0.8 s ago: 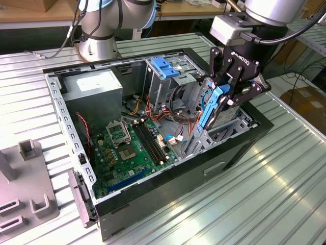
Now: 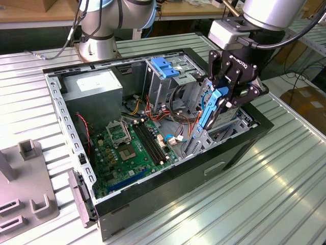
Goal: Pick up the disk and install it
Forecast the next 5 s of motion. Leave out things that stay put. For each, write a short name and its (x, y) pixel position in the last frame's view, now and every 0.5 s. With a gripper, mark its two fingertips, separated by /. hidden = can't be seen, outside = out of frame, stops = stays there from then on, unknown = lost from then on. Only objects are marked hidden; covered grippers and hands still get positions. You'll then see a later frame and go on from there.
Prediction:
hard disk in blue caddy: (220, 111) (218, 113) (217, 115) (216, 116) (216, 117) (216, 117) (213, 125) (209, 133) stops
gripper: (215, 101)/(223, 109) (214, 103)/(222, 111) (213, 105)/(221, 113) (212, 107)/(220, 115) (212, 107)/(220, 115) (212, 107)/(220, 115) (212, 107)/(220, 115) (211, 106)/(221, 116) (212, 107)/(220, 115) (215, 111)/(216, 112) (216, 111)/(216, 111)

